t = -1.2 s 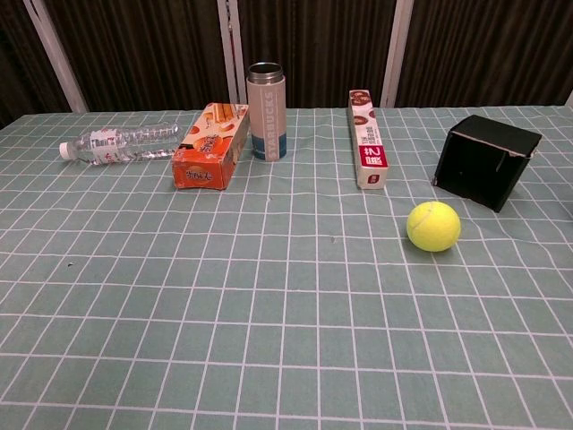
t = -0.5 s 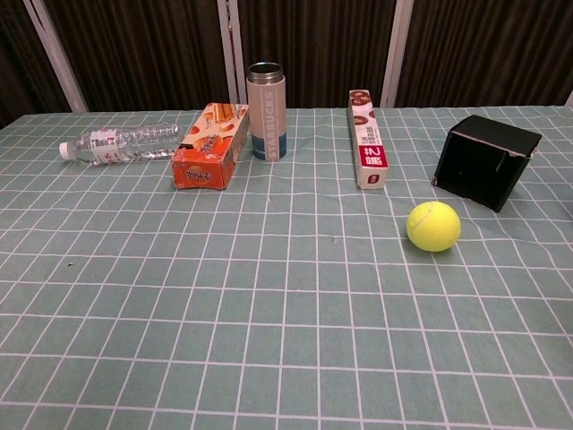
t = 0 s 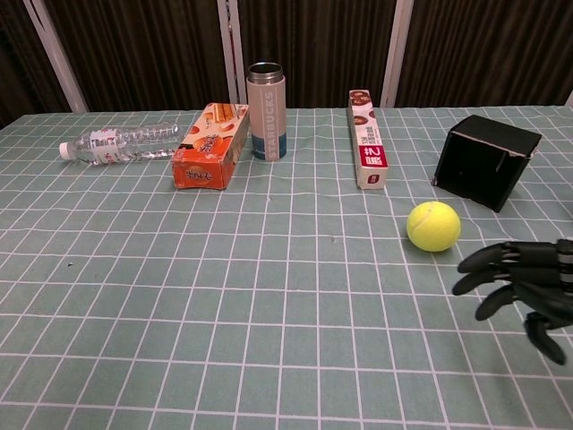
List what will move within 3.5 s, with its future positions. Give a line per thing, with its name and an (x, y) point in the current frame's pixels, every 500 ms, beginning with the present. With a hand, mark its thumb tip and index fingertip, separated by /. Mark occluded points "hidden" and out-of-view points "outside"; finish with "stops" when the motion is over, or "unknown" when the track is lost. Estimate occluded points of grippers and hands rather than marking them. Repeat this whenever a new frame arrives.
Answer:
yellow tennis ball: (433, 227) (433, 227) (436, 215) (441, 199) (457, 181) (466, 173) (472, 170) (473, 169)
black five-fingered robot hand: (510, 274)/(459, 268) (448, 267)/(406, 253) (439, 237)/(402, 224) (443, 202)/(411, 191) (458, 168)/(433, 158) (463, 162)/(441, 147) (474, 178)/(443, 153) (484, 189)/(445, 159)

